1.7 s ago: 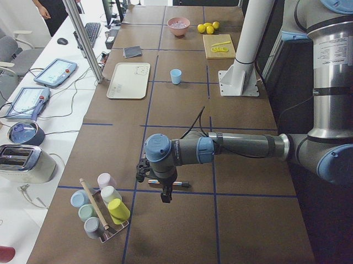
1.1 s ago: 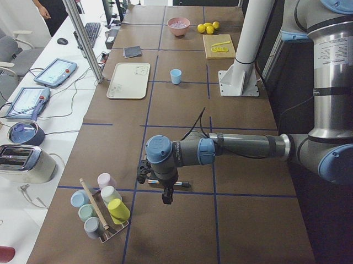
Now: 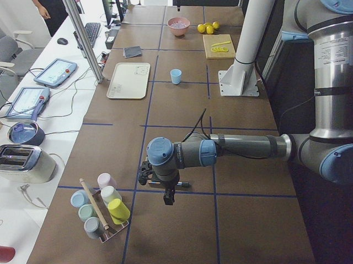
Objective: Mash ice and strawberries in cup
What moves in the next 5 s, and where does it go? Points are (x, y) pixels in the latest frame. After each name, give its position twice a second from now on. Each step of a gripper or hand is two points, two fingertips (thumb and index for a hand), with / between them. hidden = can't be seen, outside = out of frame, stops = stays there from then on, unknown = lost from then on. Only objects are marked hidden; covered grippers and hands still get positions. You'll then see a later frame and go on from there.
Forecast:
clear ice cube: (180, 25) (180, 25) (180, 25) (180, 25) (180, 25) (181, 25) (181, 25) (179, 22) (179, 35) (179, 52) (179, 66)
robot's right gripper: (180, 13)/(180, 9) (180, 20)/(183, 16) (180, 27)/(184, 23) (181, 28)/(185, 25) (181, 29)/(185, 26) (182, 30)/(185, 27) (183, 29)/(184, 28) (181, 25)/(182, 24) (181, 35)/(183, 34) (185, 58)/(187, 57) (180, 70)/(183, 69)

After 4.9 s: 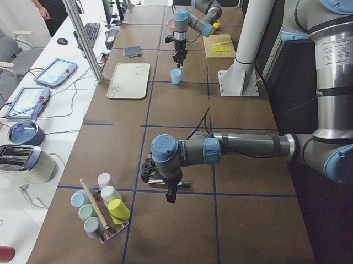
human hand: (50, 15)/(49, 19) (49, 15)/(48, 18) (48, 14)/(47, 18) (41, 10)/(41, 14) outside outside outside outside outside (39, 11)/(38, 15) (44, 12)/(42, 16)
robot's right gripper: (181, 69)/(183, 68) (179, 72)/(181, 70) (178, 73)/(181, 72) (177, 74)/(181, 71) (171, 61)/(179, 58) (174, 40)/(178, 37) (180, 27)/(180, 22) (182, 22)/(179, 17) (183, 24)/(180, 18) (184, 27)/(181, 21) (184, 28)/(181, 23)

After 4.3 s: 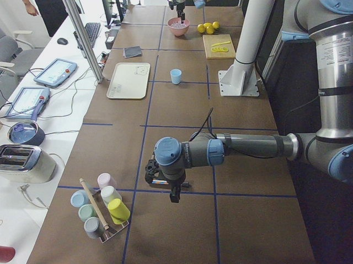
clear ice cube: (181, 24) (181, 24) (181, 24) (181, 24) (181, 23) (180, 29) (180, 36) (178, 47) (176, 59) (175, 70) hidden
human hand: (37, 11)/(36, 15) (42, 12)/(41, 16) (47, 13)/(45, 16) (50, 14)/(49, 17) stops
robot's right gripper: (184, 26)/(180, 20) (184, 28)/(181, 23) (184, 28)/(181, 24) (183, 28)/(182, 26) (182, 26)/(181, 24) (181, 26)/(181, 25) (181, 41)/(182, 40) (178, 59)/(180, 59) (175, 70)/(177, 70) (176, 74)/(179, 73) (176, 74)/(181, 72)

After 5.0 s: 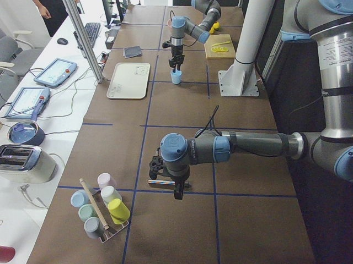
clear ice cube: hidden hidden hidden hidden (178, 25) (178, 25) (178, 25) (178, 25) (176, 26) (174, 28) (173, 33)
robot's right gripper: (176, 74)/(181, 72) (176, 57)/(182, 54) (176, 36)/(179, 33) (180, 25)/(179, 20) (181, 25)/(178, 20) (181, 28)/(178, 23) (180, 30)/(178, 25) (180, 30)/(178, 26) (179, 29)/(178, 28) (176, 27)/(176, 26) (175, 37)/(175, 36)

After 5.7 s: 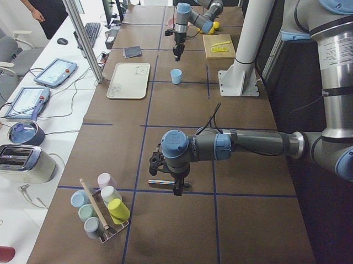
human hand: (44, 17)/(44, 21) (46, 16)/(46, 19) (49, 14)/(48, 18) (51, 13)/(50, 17) (50, 14)/(49, 17) stops
robot's left gripper: (180, 191)/(183, 171) (180, 191)/(183, 171) (180, 191)/(183, 171) (179, 189)/(183, 169) (175, 171)/(178, 153) (174, 157)/(176, 141) (174, 150)/(175, 136) (176, 149)/(176, 136) (175, 151)/(176, 138) (175, 153)/(176, 140) (176, 154)/(177, 141)
robot's right gripper: (179, 65)/(180, 64) (180, 71)/(182, 70) (180, 72)/(182, 71) (177, 67)/(181, 65) (176, 44)/(180, 41) (179, 27)/(180, 24) (181, 20)/(181, 16) (181, 17)/(181, 13) stops

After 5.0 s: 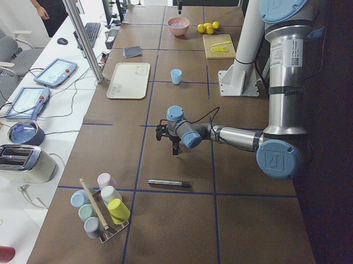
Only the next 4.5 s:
robot's left gripper: (176, 154)/(177, 141) (176, 153)/(177, 144) (176, 140)/(176, 136) (173, 104)/(173, 99) (177, 76)/(177, 72) (177, 72)/(177, 68) (177, 73)/(177, 68) (178, 74)/(177, 65) (175, 75)/(175, 66) (165, 101)/(167, 91)

